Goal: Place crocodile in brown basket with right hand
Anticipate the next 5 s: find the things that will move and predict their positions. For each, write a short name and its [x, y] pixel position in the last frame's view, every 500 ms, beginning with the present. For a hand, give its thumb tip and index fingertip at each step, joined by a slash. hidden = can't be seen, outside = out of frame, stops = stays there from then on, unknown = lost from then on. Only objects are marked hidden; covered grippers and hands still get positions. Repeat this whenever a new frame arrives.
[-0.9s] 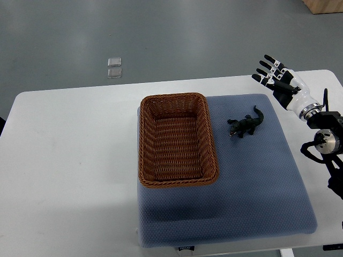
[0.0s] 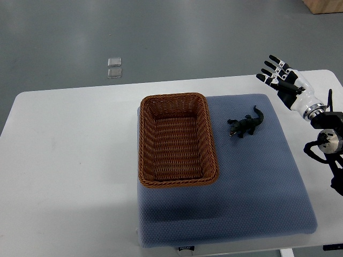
white and black right robot hand: [272, 85]/[270, 56] [274, 84]/[273, 55] [274, 84]/[272, 55] [265, 87]/[266, 55] [256, 90]/[260, 56] [257, 105]/[252, 73] [258, 121]/[244, 91] [258, 133]/[238, 106] [256, 132]/[238, 112] [255, 132]/[239, 115] [255, 133]/[239, 119]

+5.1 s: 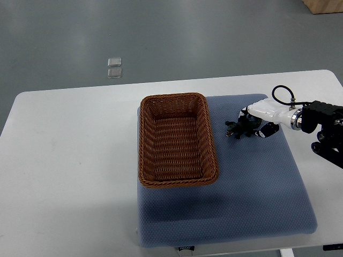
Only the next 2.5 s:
dark green toy crocodile: [244, 126] [244, 118] [235, 93] [191, 88] [186, 109] [181, 130]
white and black right robot hand: [255, 133]/[240, 119] [256, 127]/[243, 112] [247, 103]/[236, 86] [207, 93]/[190, 73] [208, 92]/[196, 62] [209, 91]/[201, 52]

